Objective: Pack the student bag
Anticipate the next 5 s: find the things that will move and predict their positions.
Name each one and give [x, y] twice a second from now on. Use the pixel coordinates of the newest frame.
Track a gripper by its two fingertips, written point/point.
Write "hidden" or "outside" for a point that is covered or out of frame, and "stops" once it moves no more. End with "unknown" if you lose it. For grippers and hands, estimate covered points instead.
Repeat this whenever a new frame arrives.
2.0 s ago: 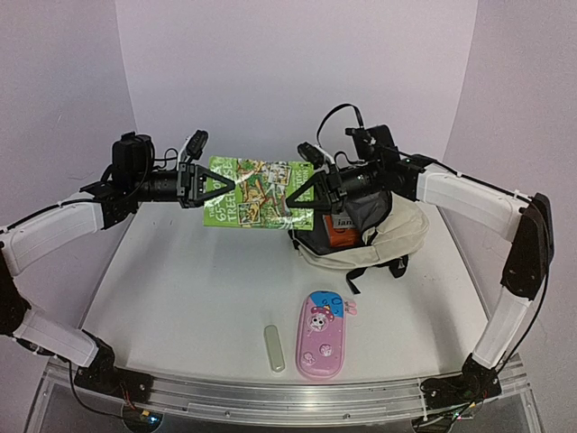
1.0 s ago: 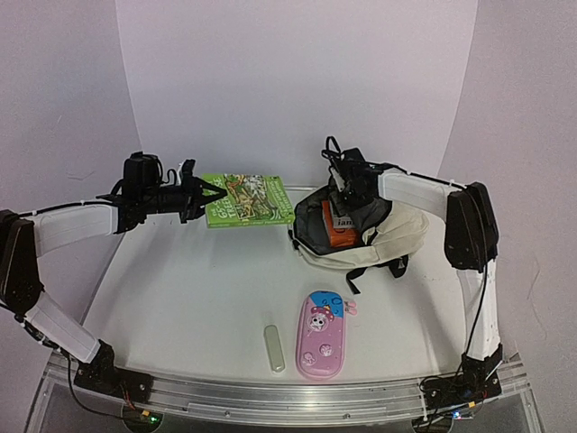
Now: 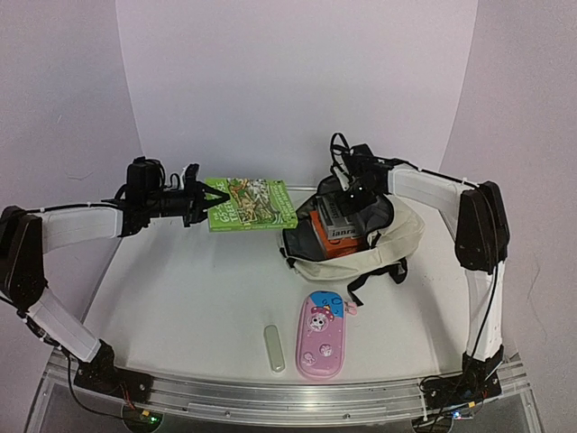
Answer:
green paperback book: [252, 205] [282, 214] [297, 224] [301, 216] [305, 216] [307, 216] [315, 213] [324, 212] [318, 212] stops
cream backpack: [353, 234] [349, 235] [347, 235] [342, 235] [335, 235] stops
orange book: [336, 235] [333, 237] [332, 238] [325, 237] [319, 238] [316, 238] stops
grey book: [340, 218] [337, 221] [336, 222] [330, 223] [324, 225] [322, 226] stops
left gripper: [230, 197]/[228, 202] [263, 206]/[261, 212] [278, 217]/[277, 222] [282, 208]/[279, 215] [284, 206]/[275, 221] [281, 206]/[271, 222] [291, 207]/[285, 216] [305, 204]/[300, 212] [298, 198]/[278, 213] [276, 223]/[251, 236] [268, 226]/[243, 238]
right gripper: [342, 212]/[345, 213] [339, 211]/[343, 212] [339, 209]/[343, 210] [335, 207]/[338, 208] [330, 207]/[333, 208] [327, 207]/[331, 207] [327, 205]/[330, 206] [326, 203]/[330, 204] [319, 202]/[334, 205] [335, 237]/[352, 238] [329, 289]/[345, 287]

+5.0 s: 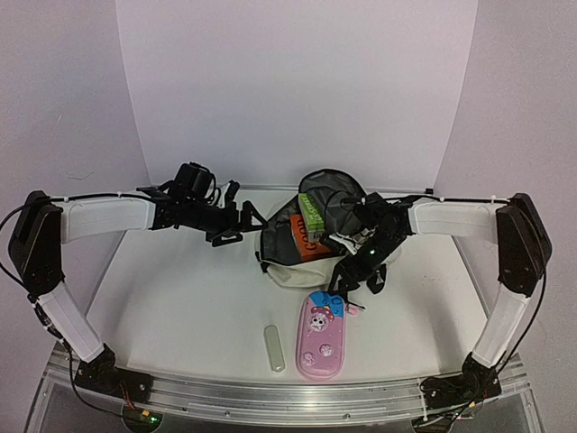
pink and blue pencil case: [321, 335] [319, 337] [317, 338] [316, 326] [317, 313] [317, 311] [317, 309] [307, 281] [302, 211] [301, 187] [300, 191]
left gripper: [268, 226]/[243, 238] [266, 226]/[240, 238] [265, 226]/[238, 238] [276, 234]/[256, 238] [292, 251]/[279, 247] [302, 268]/[290, 266] [304, 267]/[297, 267] [286, 243]/[281, 245] [264, 184]/[257, 194] [255, 166]/[247, 182] [256, 179]/[247, 193]
right gripper: [328, 292]/[344, 290] [325, 306]/[339, 300] [324, 309]/[332, 305] [325, 290]/[330, 290] [323, 274]/[328, 274] [319, 273]/[324, 273] [319, 270]/[324, 270] [330, 228]/[348, 228] [334, 204]/[344, 206] [335, 197]/[340, 200] [336, 202]/[342, 204]

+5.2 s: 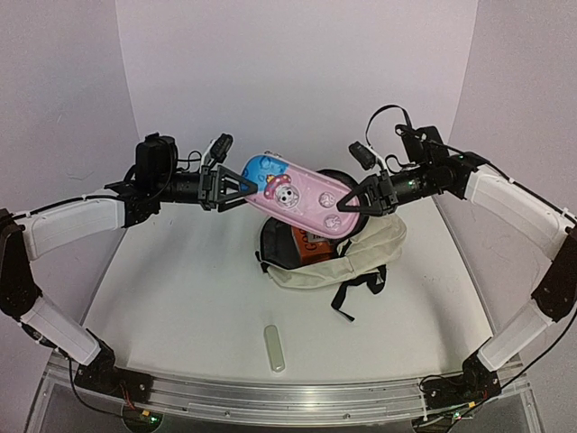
pink and blue pencil case: [300, 196] [296, 214] [285, 219] [274, 224] [271, 230] [276, 239] [292, 239] [309, 241] [319, 246] [325, 246] [342, 243]
left gripper: [258, 188]/[249, 199] [259, 193]/[255, 198] [252, 203]/[249, 207] [246, 213]/[243, 217] [245, 220]/[242, 224] [251, 228]/[248, 233] [270, 230]/[267, 235] [286, 233]/[282, 239] [292, 241]/[287, 251] [296, 249]/[291, 262] [319, 252]/[313, 257]
right gripper: [337, 207]/[343, 208] [334, 221]/[340, 223] [335, 226]/[346, 228] [337, 231]/[353, 234] [340, 235]/[356, 238] [341, 230]/[349, 233] [338, 225]/[342, 228] [335, 226]/[340, 228] stops

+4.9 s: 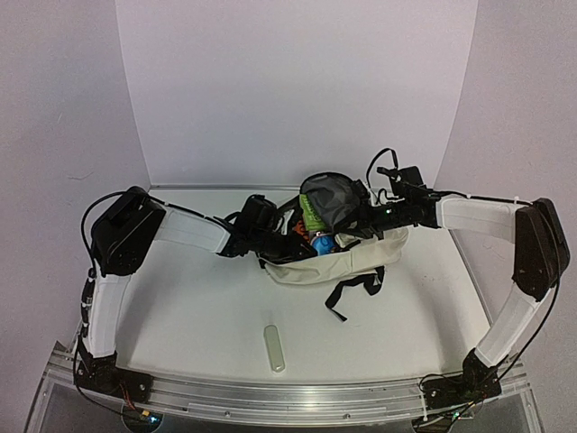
left gripper: [317, 253]/[311, 257] [326, 248]/[322, 253] [324, 239]/[320, 253] [284, 225]/[271, 234] [264, 226]/[246, 235] [262, 229]/[249, 237] [258, 228]/[250, 235] [237, 230]/[226, 237] [294, 204]/[280, 209] [272, 221]/[258, 227] [286, 231]/[275, 240]
right gripper: [334, 229]/[338, 231] [334, 229]/[338, 231] [334, 229]/[338, 231] [340, 235]/[351, 237] [334, 244]/[347, 251] [337, 246]/[354, 257] [354, 235]/[375, 243] [378, 229]/[400, 231] [392, 225]/[410, 232] [384, 223]/[399, 230] [379, 215]/[394, 222]

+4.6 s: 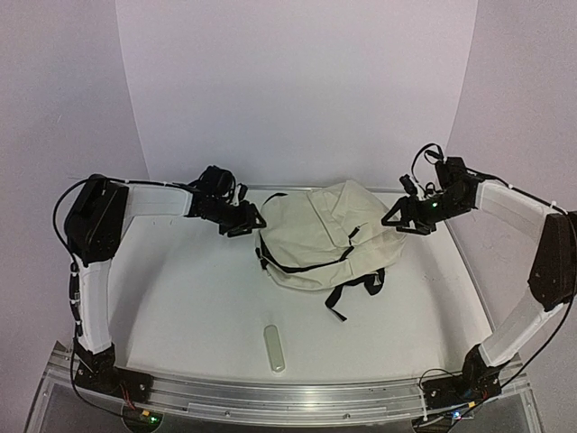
left gripper: [266, 226]/[252, 232] [293, 233]/[283, 243] [275, 239]/[268, 243] [295, 229]/[282, 232] [317, 246]/[306, 249] [342, 245]/[328, 250] [351, 259]/[337, 264] [350, 261]/[337, 265] [344, 262]/[335, 265] [332, 263]/[328, 265] [312, 270]/[308, 272]
right gripper: [381, 223]/[397, 229] [378, 213]/[392, 219] [379, 222]/[393, 228] [380, 224]/[395, 230] [386, 226]/[401, 231] [396, 226]/[411, 233] [394, 226]/[410, 234] [392, 230]/[406, 237] [388, 234]/[398, 239] [390, 237]/[396, 240] [393, 234]/[397, 235]

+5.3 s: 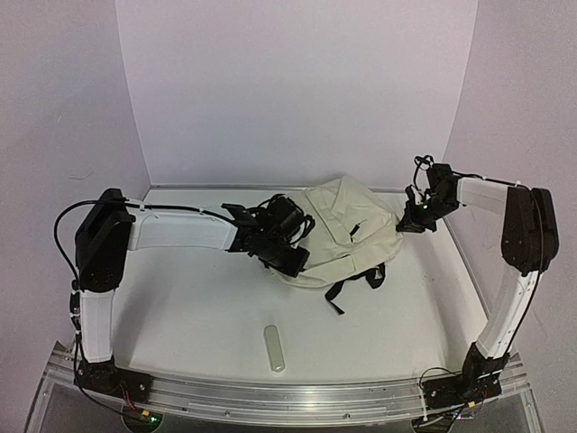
cream backpack: [333, 233] [333, 232] [334, 231] [332, 231] [331, 230] [330, 230] [338, 231] [339, 232] [341, 236] [345, 241] [347, 241]
left gripper: [298, 274]/[295, 276] [308, 260]/[303, 267] [317, 245]/[311, 257] [305, 246]/[300, 254] [293, 246]/[289, 251] [280, 246]/[277, 249] [279, 243]/[276, 246] [285, 242]/[282, 245] [282, 240]/[280, 242] [279, 238]/[278, 240] [291, 239]/[289, 242]
right gripper: [396, 228]/[398, 230] [375, 227]/[387, 230] [355, 226]/[376, 231] [351, 237]/[368, 243] [347, 249]/[360, 255] [343, 261]/[352, 267] [360, 258]/[365, 261] [320, 250]/[340, 257] [323, 256]/[338, 261] [341, 263]/[346, 266] [321, 254]/[340, 259]

